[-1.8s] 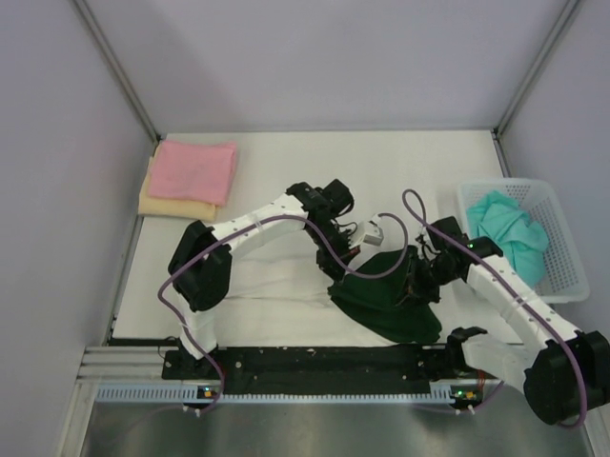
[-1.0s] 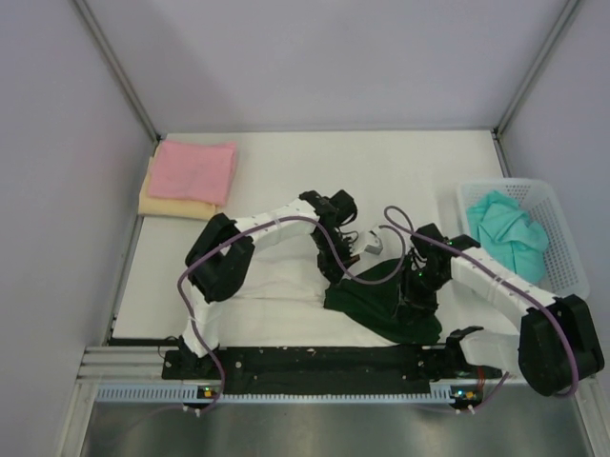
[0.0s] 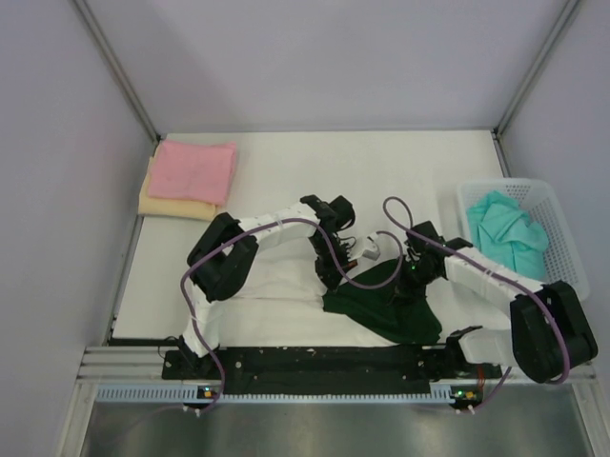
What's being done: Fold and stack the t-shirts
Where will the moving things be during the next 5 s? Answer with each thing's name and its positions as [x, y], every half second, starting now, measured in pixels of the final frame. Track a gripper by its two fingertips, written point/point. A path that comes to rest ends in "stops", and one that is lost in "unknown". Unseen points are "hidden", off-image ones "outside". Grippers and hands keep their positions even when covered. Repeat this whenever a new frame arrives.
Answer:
white and dark green Charlie Brown t-shirt: [317, 303] [317, 301] [317, 301] [317, 301] [315, 295] [308, 274] [301, 261] [308, 258] [332, 243] [350, 233] [350, 233]
robot's left gripper: [335, 293]/[335, 293] [342, 268]/[342, 268] [337, 255]/[340, 265] [343, 261]/[344, 264] [333, 298]/[334, 301] [340, 248]/[341, 259] [249, 254]/[253, 260] [250, 283]/[252, 289] [292, 305]/[291, 312] [294, 283]/[289, 309] [296, 304]/[288, 326]
robot's right gripper: [388, 304]/[389, 305] [400, 268]/[401, 268] [401, 266]/[408, 268] [409, 260]/[410, 261] [407, 259]/[407, 259] [384, 194]/[385, 194] [400, 204]/[402, 205] [398, 216]/[399, 216] [378, 159]/[385, 161] [362, 199]/[381, 181] [369, 325]/[362, 299]

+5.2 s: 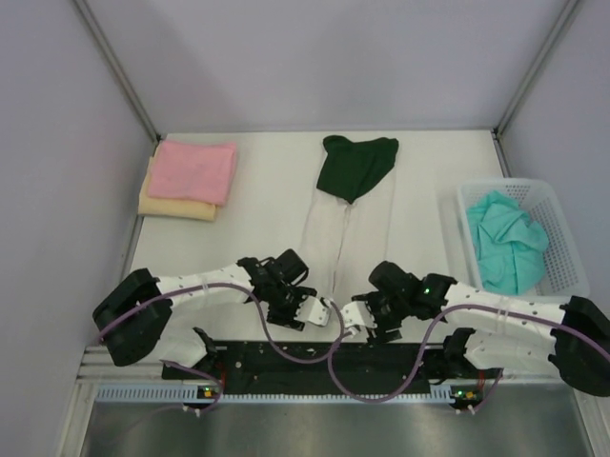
white and dark green Charlie Brown t-shirt: [350, 233] [344, 242] [343, 225] [344, 215] [344, 213] [344, 213] [344, 214] [342, 223] [336, 260] [329, 274] [330, 264]
robot's left gripper: [297, 308]/[290, 325] [291, 334]/[291, 334] [304, 261]/[304, 261] [311, 215]/[311, 215] [306, 200]/[310, 207] [302, 199]/[306, 212] [306, 258]/[305, 273] [305, 269]/[305, 269] [279, 300]/[279, 300] [274, 281]/[274, 281] [289, 227]/[289, 227]
robot's right gripper: [374, 337]/[364, 313] [372, 329]/[372, 328] [379, 252]/[379, 251] [381, 216]/[381, 215] [381, 214]/[383, 208] [378, 222]/[384, 203] [377, 280]/[374, 262] [376, 274]/[376, 273] [369, 310]/[369, 309] [368, 281]/[368, 280] [372, 244]/[373, 243]

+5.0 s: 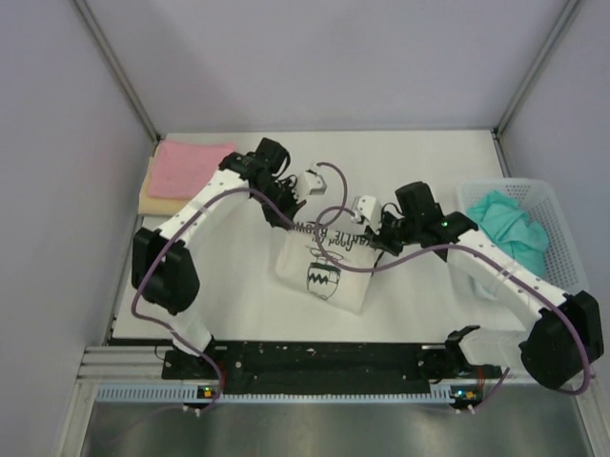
white and dark green Charlie Brown t-shirt: [330, 264] [338, 254] [346, 245] [353, 232] [363, 220] [365, 219] [362, 217] [357, 215] [355, 217] [350, 219] [350, 219]
robot's left gripper: [289, 228]/[289, 228] [303, 216]/[303, 216] [308, 209]/[308, 209] [326, 192]/[326, 192] [313, 168]/[325, 179] [335, 193]/[335, 194] [333, 205]/[333, 205] [325, 204]/[326, 205] [325, 231]/[326, 231] [308, 215]/[316, 220] [308, 209]/[320, 211]
robot's right gripper: [372, 244]/[372, 243] [381, 234]/[381, 234] [390, 233]/[390, 233] [400, 212]/[401, 211] [404, 187]/[409, 183] [393, 190]/[394, 190] [396, 206]/[397, 206] [385, 210]/[386, 210] [381, 241]/[381, 241] [391, 232]/[398, 234] [387, 218]/[402, 221]

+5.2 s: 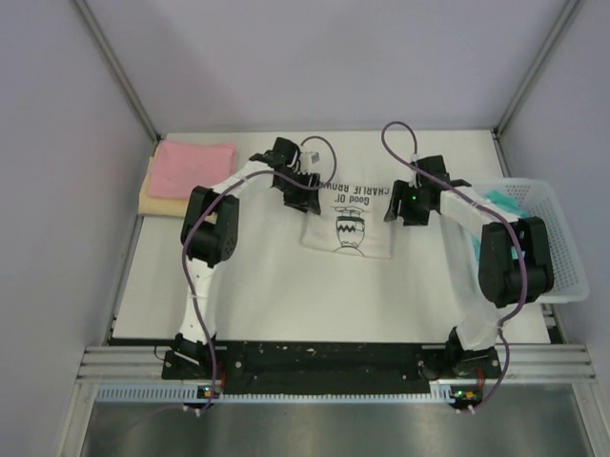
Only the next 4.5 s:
white and dark green Charlie Brown t-shirt: [350, 219] [342, 217] [280, 194] [243, 181] [212, 172] [198, 171] [190, 172] stops
robot's left gripper: [308, 212]/[320, 213] [322, 218]/[322, 218] [256, 186]/[256, 186] [222, 166]/[222, 166] [194, 145]/[194, 145] [161, 146]/[161, 146] [121, 153]/[150, 168] [193, 179]/[221, 196] [221, 251]/[246, 264] [222, 237]/[248, 248]
robot's right gripper: [386, 219]/[404, 223] [389, 213]/[416, 218] [397, 216]/[429, 219] [400, 220]/[433, 221] [402, 220]/[435, 221] [402, 220]/[435, 221] [402, 221]/[435, 222] [403, 223]/[436, 224] [408, 232]/[442, 235] [419, 237]/[453, 243]

